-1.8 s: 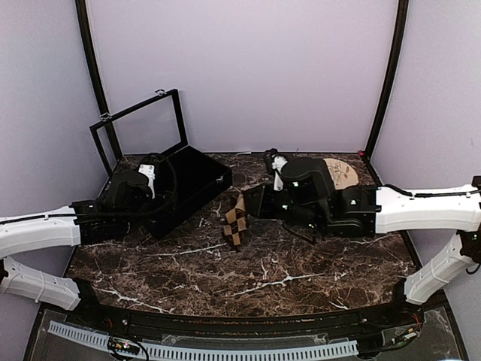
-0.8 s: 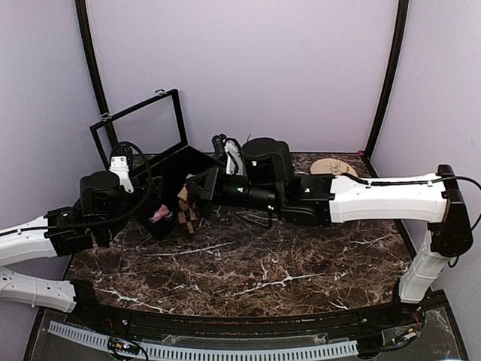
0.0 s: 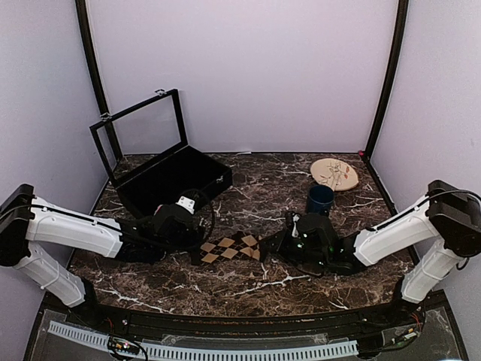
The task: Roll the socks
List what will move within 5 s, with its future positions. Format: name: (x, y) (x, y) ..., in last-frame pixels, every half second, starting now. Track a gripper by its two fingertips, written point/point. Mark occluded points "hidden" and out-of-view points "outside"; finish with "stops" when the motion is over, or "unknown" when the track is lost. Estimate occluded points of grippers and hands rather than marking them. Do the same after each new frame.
brown argyle sock: (228, 248) (234, 247) (234, 247) (232, 247) (226, 248) (223, 250) (221, 251) (219, 252) (216, 253) stops
robot's left gripper: (182, 219)/(204, 228) (193, 231)/(213, 242) (190, 231)/(210, 241) (185, 230)/(206, 239) (175, 233)/(197, 241) (170, 234)/(192, 241) (166, 232)/(188, 238) (165, 234)/(186, 238) stops
robot's right gripper: (261, 241)/(265, 244) (269, 233)/(278, 239) (268, 237)/(277, 243) (264, 233)/(271, 236) (250, 229)/(256, 230) (225, 225)/(233, 226) (212, 229)/(221, 230) (220, 243)/(232, 241) (216, 249)/(228, 246) (222, 256)/(233, 253) (229, 254)/(229, 254)

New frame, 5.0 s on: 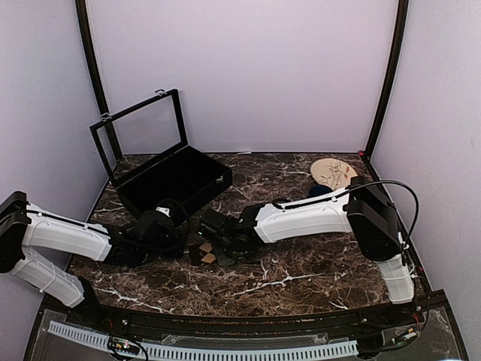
robot's left gripper: (164, 236)/(185, 239) (164, 236)/(185, 239) (163, 234)/(184, 237) (159, 235)/(181, 237) (158, 235)/(180, 237) (158, 235)/(179, 237) (158, 235)/(179, 237) (159, 236)/(180, 238) (177, 231)/(200, 236) (184, 237)/(201, 242) (187, 244)/(198, 248)
robot's right gripper: (229, 254)/(229, 254) (228, 252)/(228, 252) (218, 243)/(218, 243) (204, 237)/(205, 237) (201, 246)/(201, 246) (198, 251)/(198, 250) (190, 253)/(200, 250) (196, 251)/(206, 247) (210, 240)/(221, 237) (223, 234)/(233, 231) (226, 228)/(235, 226)

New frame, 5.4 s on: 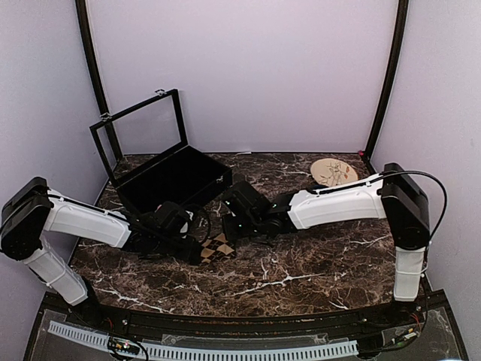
robot's right gripper: (224, 227)/(233, 225) (221, 229)/(228, 229) (223, 232)/(227, 233) (227, 236)/(231, 237) (237, 234)/(242, 235) (236, 226)/(243, 227) (218, 232)/(223, 235) (213, 234)/(218, 238) (210, 240)/(215, 244) (221, 238)/(226, 243) (227, 236)/(232, 241)

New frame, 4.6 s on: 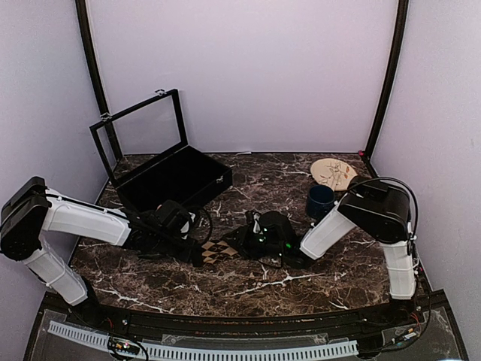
brown argyle sock: (216, 252) (217, 251) (217, 251) (217, 251) (217, 251) (217, 251) (218, 252) (221, 254) (224, 256) (227, 258) (230, 258)
robot's left gripper: (193, 249)/(194, 249) (192, 250)/(192, 251) (192, 251)/(192, 251) (187, 241)/(200, 245) (194, 253)/(195, 253) (201, 268)/(201, 268) (202, 271)/(203, 271) (203, 269)/(203, 269) (204, 261)/(205, 261) (208, 255)/(209, 255) (217, 249)/(217, 249)
robot's right gripper: (224, 237)/(229, 242) (230, 235)/(235, 239) (234, 234)/(240, 238) (233, 236)/(240, 238) (233, 218)/(241, 218) (221, 216)/(227, 215) (223, 229)/(228, 228) (234, 240)/(240, 239) (242, 255)/(248, 254) (240, 269)/(246, 268) (239, 273)/(245, 272)

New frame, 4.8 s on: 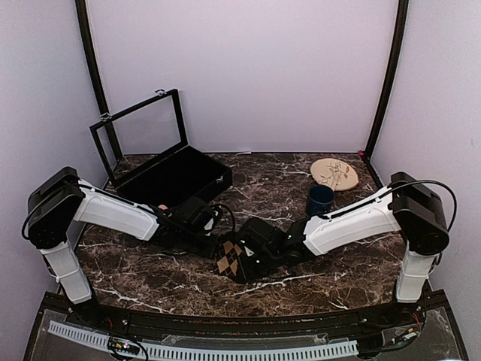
robot's left gripper: (217, 249)/(218, 249) (199, 249)/(207, 252) (182, 242)/(196, 246) (181, 241)/(195, 246) (181, 241)/(195, 246) (181, 241)/(195, 246) (181, 242)/(195, 247) (181, 243)/(195, 248) (186, 246)/(201, 255) (197, 254)/(210, 266) (207, 259)/(218, 274)
robot's right gripper: (237, 275)/(243, 273) (243, 256)/(255, 252) (244, 277)/(255, 263) (236, 288)/(244, 270) (235, 288)/(241, 272) (237, 289)/(242, 274) (237, 284)/(240, 277) (238, 280)/(238, 279) (239, 278)/(239, 277) (234, 275)/(235, 274) (237, 273)/(237, 273)

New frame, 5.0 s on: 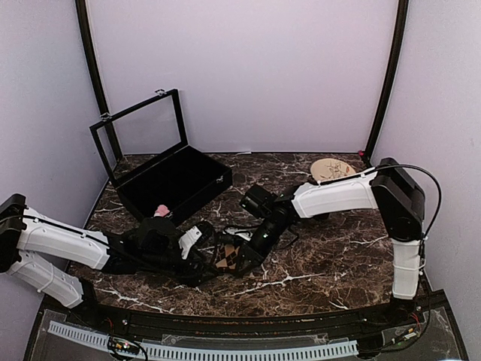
robot's left gripper: (207, 259)/(218, 274) (219, 258)/(228, 275) (222, 260)/(228, 271) (225, 265)/(227, 269) (228, 271)/(228, 271) (227, 272)/(227, 272) (227, 272)/(227, 273) (226, 271)/(226, 272) (226, 271)/(227, 272) (220, 275)/(221, 275) (218, 275)/(218, 275)
robot's right gripper: (237, 273)/(237, 273) (239, 271)/(239, 271) (239, 268)/(240, 268) (240, 268)/(240, 268) (241, 265)/(241, 265) (242, 263)/(244, 261) (244, 262)/(247, 260) (250, 254)/(254, 251) (261, 254)/(266, 248) (253, 268)/(257, 257) (236, 285)/(240, 267)

